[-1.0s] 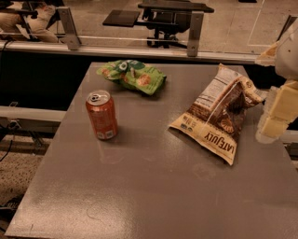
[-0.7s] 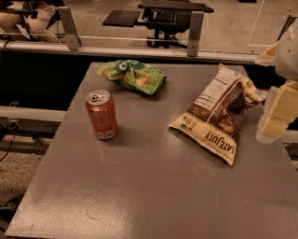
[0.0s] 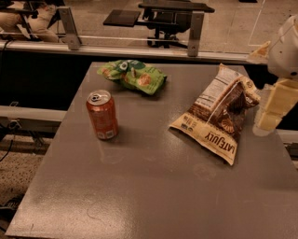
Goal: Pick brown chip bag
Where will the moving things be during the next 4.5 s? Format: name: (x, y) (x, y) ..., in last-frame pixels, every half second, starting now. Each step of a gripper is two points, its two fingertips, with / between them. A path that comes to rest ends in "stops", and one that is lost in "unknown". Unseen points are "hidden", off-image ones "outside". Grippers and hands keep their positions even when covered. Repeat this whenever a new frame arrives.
brown chip bag: (221, 113) (221, 113) (221, 113) (221, 113) (221, 113) (220, 105) (219, 97) (220, 84) (225, 61) (226, 47)
robot gripper: (248, 59)/(259, 134) (233, 62)/(255, 132) (217, 64)/(250, 130) (202, 77)/(244, 132) (195, 95)/(234, 132) (199, 94)/(227, 121) (202, 93)/(220, 110) (207, 84)/(218, 96) (214, 60)/(223, 74) (217, 44)/(225, 60)

